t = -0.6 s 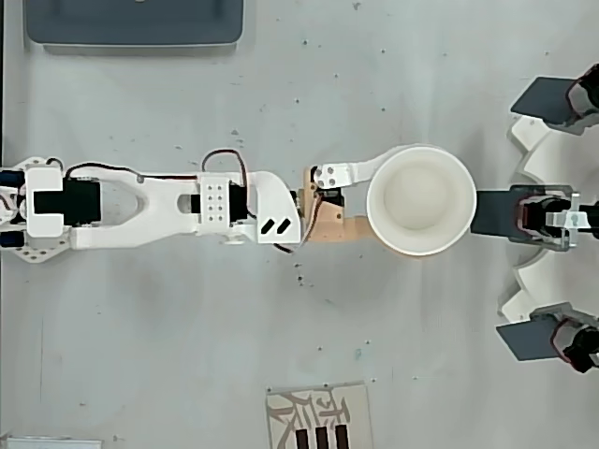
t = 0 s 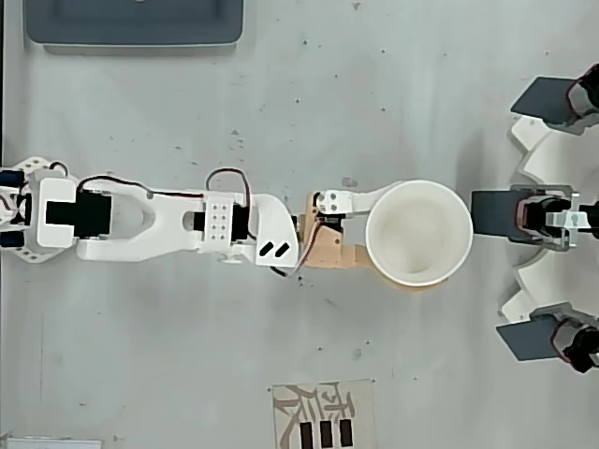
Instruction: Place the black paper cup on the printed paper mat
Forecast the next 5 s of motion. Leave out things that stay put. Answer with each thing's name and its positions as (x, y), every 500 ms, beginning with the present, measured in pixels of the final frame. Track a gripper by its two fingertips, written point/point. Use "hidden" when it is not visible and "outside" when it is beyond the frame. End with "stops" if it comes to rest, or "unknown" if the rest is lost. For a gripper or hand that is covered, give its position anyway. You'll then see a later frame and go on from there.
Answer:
black paper cup with white interior: (418, 233) (390, 233) (361, 233) (329, 231) (296, 267) (265, 332) (243, 398) (244, 433) (258, 439) (273, 446) (279, 446)
printed paper mat: (325, 427) (306, 429) (287, 431) (279, 432) stops
gripper: (422, 243)/(422, 230) (409, 242)/(410, 232) (373, 240)/(374, 230) (333, 238)/(333, 228) (304, 266)/(305, 256) (273, 343)/(277, 334) (243, 406)/(249, 398) outside outside outside outside

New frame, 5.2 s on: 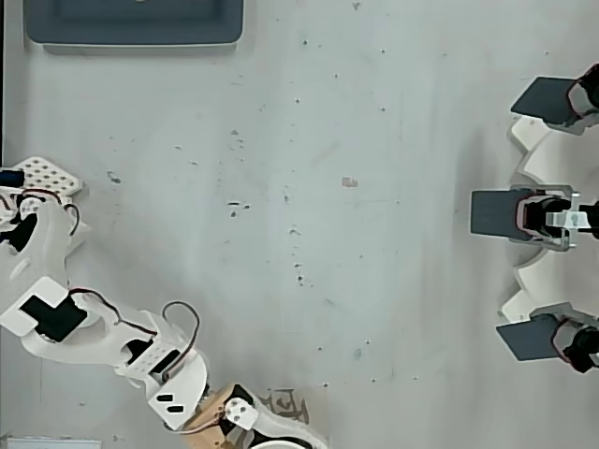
gripper: outside outside outside/(295, 432) outside/(262, 413) (210, 418)/(255, 366) (246, 337)/(261, 301) (277, 241)/(278, 222) (317, 214)/(316, 202) (374, 212)/(374, 203) (409, 203)/(409, 196) (420, 203)/(420, 200)

